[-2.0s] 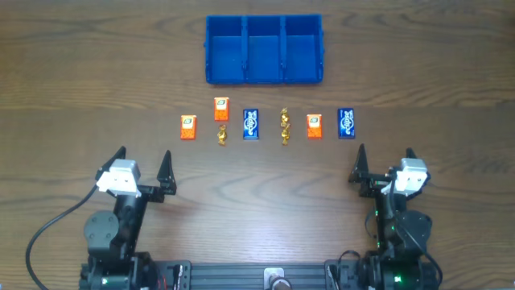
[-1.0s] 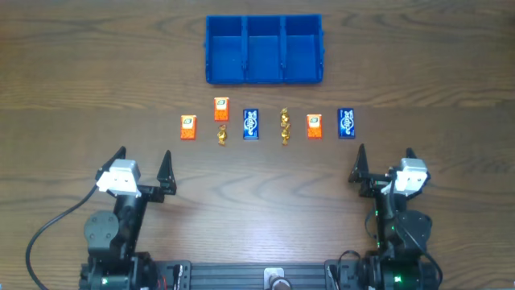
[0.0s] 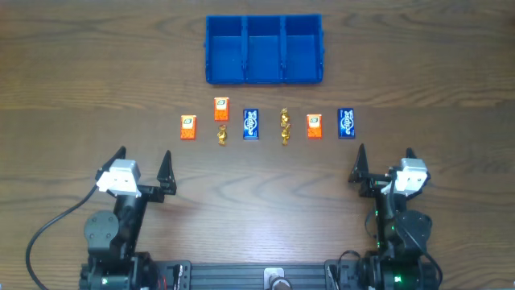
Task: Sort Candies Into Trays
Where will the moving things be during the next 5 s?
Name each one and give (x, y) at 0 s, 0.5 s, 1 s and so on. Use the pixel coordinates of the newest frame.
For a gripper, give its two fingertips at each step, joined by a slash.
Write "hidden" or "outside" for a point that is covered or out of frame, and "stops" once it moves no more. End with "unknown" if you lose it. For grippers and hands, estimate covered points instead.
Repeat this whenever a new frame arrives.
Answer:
orange Tic Tac box: (188, 127) (188, 127) (188, 127) (188, 127) (188, 127) (188, 127) hidden hidden hidden hidden (227, 66)
robot's left gripper: (131, 142)/(174, 150) (133, 142)/(175, 151) (112, 96)/(161, 103) (167, 104)/(203, 106) (180, 117)/(214, 121) (183, 121)/(208, 123) (188, 119)/(199, 120) (205, 52)/(218, 53) (225, 31)/(238, 31) (219, 40)/(242, 39) (219, 45)/(259, 46)

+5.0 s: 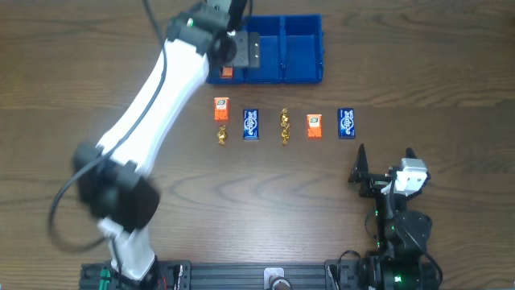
orange Tic Tac box: (221, 109) hidden hidden hidden hidden hidden hidden hidden (226, 63) stops
robot's left gripper: (219, 45)/(259, 46) (212, 100)/(248, 100) (213, 108)/(245, 107) (214, 109)/(241, 108) (221, 110)/(231, 109) (231, 83)/(243, 82) (221, 26)/(234, 25) (218, 45)/(241, 43) (228, 48)/(265, 49) (312, 100)/(349, 105) (309, 117)/(340, 118)

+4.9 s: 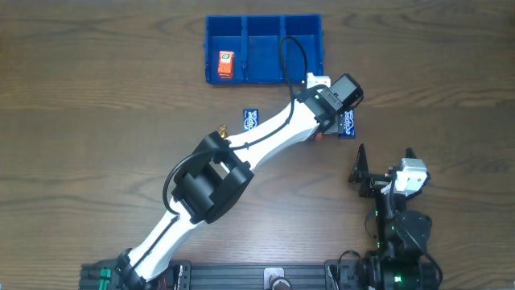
orange Tic Tac box: (314, 126) (314, 126) (314, 126) (274, 87) (235, 48) (226, 49) (226, 53) (230, 65) stops
robot's left gripper: (307, 116)/(339, 118) (313, 120)/(334, 121) (316, 122)/(327, 122) (311, 99)/(323, 100) (230, 15)/(244, 13) (222, 44)/(235, 44) (223, 41)/(238, 40) (214, 33)/(252, 33) (117, 43)/(173, 47) (115, 133)/(163, 140) (135, 142)/(178, 152)

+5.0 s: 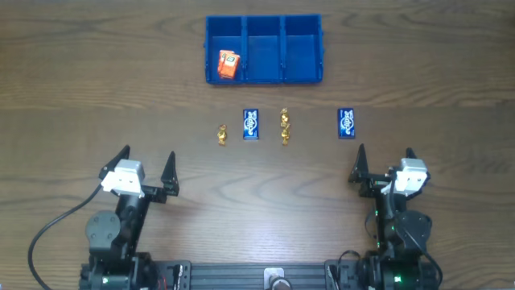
robot's right gripper: (365, 143)/(408, 147) (365, 143)/(408, 147) (364, 143)/(407, 147) (367, 111)/(413, 118) (337, 113)/(375, 116) (329, 118)/(365, 119) (333, 119)/(355, 120) (338, 119)/(351, 119) (299, 46)/(313, 45) (258, 30)/(271, 30) (255, 41)/(272, 40)

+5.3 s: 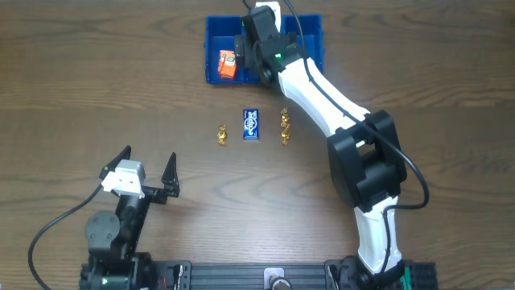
blue Eclipse gum pack: (251, 124) (251, 124) (251, 124) (251, 124) (251, 124) hidden hidden hidden hidden (272, 57) (272, 57)
robot's right gripper: (244, 38)/(282, 38) (239, 81)/(278, 78) (231, 115)/(267, 114) (239, 125)/(265, 125) (246, 124)/(258, 125) (243, 43)/(258, 44) (263, 35)/(276, 36) (254, 36)/(278, 37) (251, 46)/(288, 46) (197, 111)/(235, 102) (206, 131)/(240, 126)

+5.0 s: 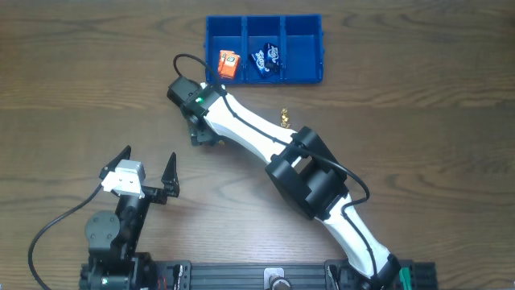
gold-wrapped candy: (222, 135) (222, 135) (222, 135) (223, 135) hidden hidden hidden hidden hidden hidden (301, 68)
robot's right gripper: (206, 131)/(240, 126) (209, 130)/(236, 130) (217, 130)/(228, 130) (220, 131)/(226, 131) (254, 53)/(261, 53) (300, 30)/(306, 31) (301, 36)/(307, 37) (296, 44)/(311, 45) (288, 55)/(325, 56) (264, 123)/(300, 123) (264, 134)/(299, 136)

